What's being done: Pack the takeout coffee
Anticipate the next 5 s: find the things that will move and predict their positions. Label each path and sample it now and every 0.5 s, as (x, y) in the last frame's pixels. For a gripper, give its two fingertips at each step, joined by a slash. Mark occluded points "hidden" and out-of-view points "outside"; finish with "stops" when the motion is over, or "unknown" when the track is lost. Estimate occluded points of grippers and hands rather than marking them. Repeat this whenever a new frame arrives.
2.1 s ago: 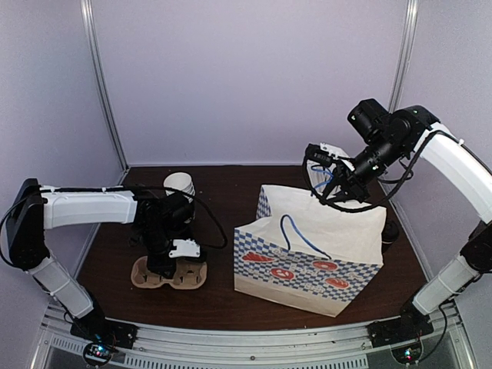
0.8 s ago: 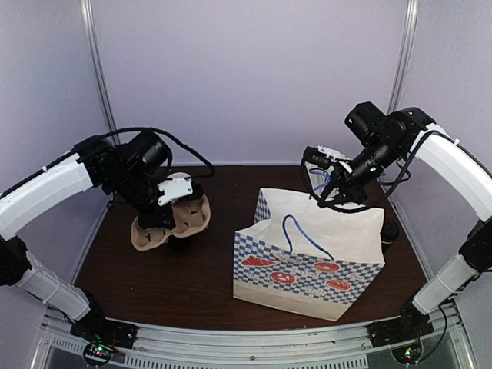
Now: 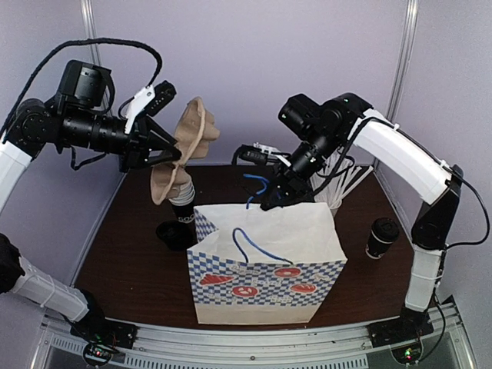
brown cardboard cup carrier: (184, 150) (210, 128) (246, 176) (267, 213) (253, 233) (247, 251) (244, 264) hidden hidden hidden (245, 283)
blue checkered paper bag: (265, 264) (257, 266) (257, 266) (257, 266) (256, 266) (253, 265) (251, 265) (254, 265) (256, 266) (259, 264) (240, 259)
robot's left gripper: (177, 147)/(180, 155) (199, 122)/(198, 129) (245, 186)/(242, 194) (264, 203)/(265, 210) (247, 224)/(250, 232) (251, 256)/(253, 264) (247, 265)/(250, 273) (249, 278)/(253, 286) (248, 284)/(253, 295) (249, 273)/(257, 293) (242, 232)/(249, 256)
robot's right gripper: (265, 208)/(265, 204) (347, 157)/(348, 146) (349, 189)/(353, 181) (355, 187)/(360, 178) (354, 188)/(359, 179) (355, 190)/(359, 180) (354, 191)/(358, 181) (354, 192)/(358, 182) (353, 193)/(358, 184) (356, 193)/(361, 182) (365, 203)/(372, 192)

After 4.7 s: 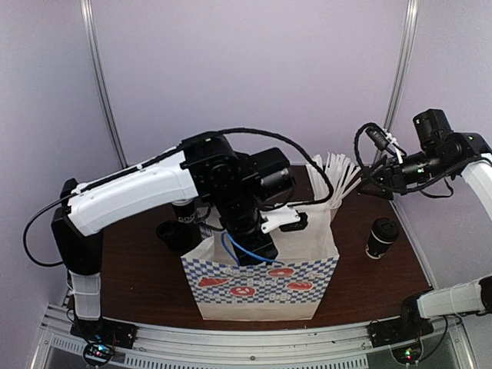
blue checkered paper bag: (261, 262) (226, 255) (213, 247) stops
robot's left gripper: (257, 252)/(266, 273) (221, 217)/(225, 248) (248, 222)/(254, 253) (238, 181)/(245, 218) (181, 178)/(195, 223) (174, 186)/(189, 225) (176, 188)/(191, 227) (187, 194)/(201, 234) (193, 198)/(207, 238) stops
robot's right gripper: (358, 189)/(362, 179) (376, 226)/(385, 214) (378, 230)/(388, 217) (379, 231)/(389, 218) (394, 233)/(403, 222) (403, 222)/(410, 216) (401, 230)/(409, 224) (397, 230)/(405, 213) (383, 224)/(394, 213) (380, 228)/(393, 218) (380, 232)/(392, 222)

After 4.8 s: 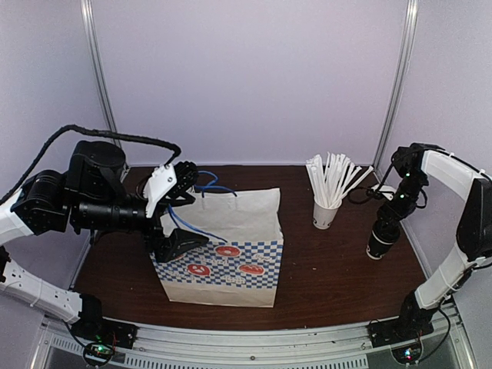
robot's left gripper: (193, 201)/(207, 240) (191, 197)/(205, 236) (179, 182)/(196, 221) (179, 182)/(197, 221) (176, 181)/(193, 220) (177, 184)/(193, 223) (179, 188)/(196, 226) stops
robot's right gripper: (380, 232)/(393, 222) (381, 232)/(393, 223) (385, 233)/(397, 224) (380, 234)/(397, 225) (400, 221)/(414, 213) (398, 242)/(409, 233) (408, 250)/(417, 239) (420, 238)/(418, 213) (402, 242)/(389, 219) (397, 247)/(385, 226) (396, 245)/(388, 226)

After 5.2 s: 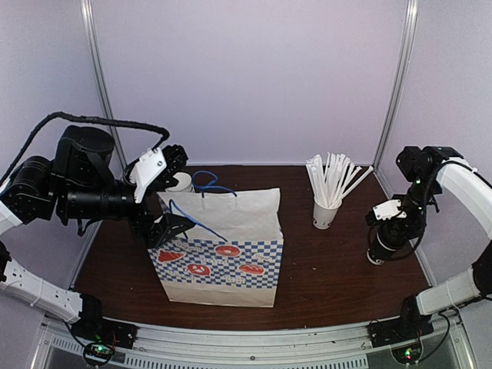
brown cardboard cup carrier: hidden hidden hidden hidden (227, 235) (242, 259) (248, 258) (259, 260) (267, 262) (271, 264) (272, 263)
blue checkered paper bag: (217, 248) (217, 248) (217, 248) (221, 236) (229, 214) (247, 231) (257, 232) (271, 237) (280, 246) (285, 253) (286, 253)
black lidded coffee cup: (384, 243) (364, 246) (352, 248) (336, 217) (317, 167) (289, 193) (278, 226) (289, 248) (299, 253) (304, 252) (305, 252)
robot's left gripper: (176, 183)/(194, 223) (158, 166)/(175, 201) (185, 174)/(192, 196) (204, 196)/(206, 206) (200, 179)/(200, 180) (226, 189)/(226, 190) (235, 190)/(235, 191) (253, 199)/(253, 200) (262, 183)/(276, 198) (246, 142)/(263, 160) (244, 154)/(260, 172)
robot's right gripper: (397, 243)/(390, 223) (381, 248)/(376, 224) (368, 255)/(362, 231) (363, 229)/(358, 203) (349, 160)/(346, 132) (316, 197)/(308, 163) (296, 222)/(287, 190) (304, 251)/(295, 222) (322, 272)/(311, 245) (323, 262)/(314, 235) (319, 261)/(311, 234)

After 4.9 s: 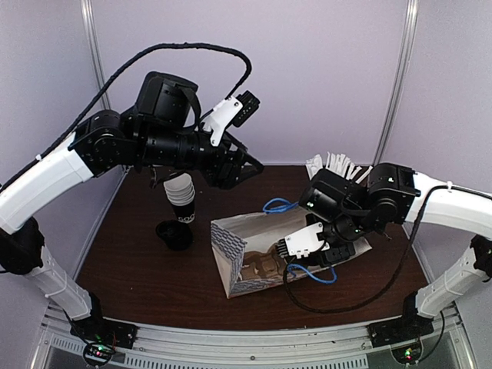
blue checkered paper bag: (284, 251) (290, 260) (294, 270) (291, 260) (291, 262) (293, 266) (294, 268) (295, 270) (295, 271) (292, 272) (273, 253)
black lidded coffee cup: (302, 249) (312, 261) (314, 267) (311, 262) (311, 258) (312, 258) (313, 258) (315, 258) (308, 259) (292, 264) hidden
robot's left gripper: (246, 152)/(262, 169) (222, 165)/(238, 178) (245, 199)/(258, 209) (253, 209)/(266, 217) (265, 221)/(276, 229) (271, 224)/(281, 233) (276, 225)/(286, 235) (278, 227)/(288, 237) (278, 227)/(288, 237) (275, 227)/(286, 237) (239, 200)/(252, 211)
robot's right gripper: (318, 258)/(310, 231) (331, 267)/(323, 241) (332, 273)/(323, 246) (321, 265)/(315, 239) (327, 263)/(319, 237) (325, 261)/(318, 235) (336, 277)/(327, 251) (335, 274)/(326, 249) (321, 267)/(315, 242) (309, 270)/(302, 246) (295, 257)/(287, 235)

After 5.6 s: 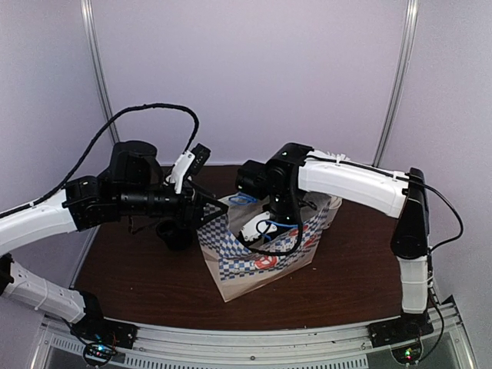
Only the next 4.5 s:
blue checkered paper bag: (264, 243) (263, 240) (262, 237) (262, 236) (267, 235) (271, 234) (271, 233) (271, 229) (271, 230) (274, 234)
robot's left gripper: (214, 197)/(227, 209) (206, 197)/(218, 209) (210, 200)/(221, 212) (211, 200)/(222, 212) (211, 200)/(222, 212) (211, 201)/(222, 213) (217, 168)/(231, 181) (233, 173)/(244, 184) (241, 183)/(243, 185) (253, 199)/(253, 200)
robot's right gripper: (287, 250)/(279, 232) (291, 247)/(284, 230) (288, 244)/(281, 229) (288, 248)/(280, 225) (284, 245)/(276, 216) (288, 235)/(279, 203) (286, 219)/(280, 184) (316, 193)/(312, 156) (351, 193)/(353, 159) (354, 190)/(361, 161)

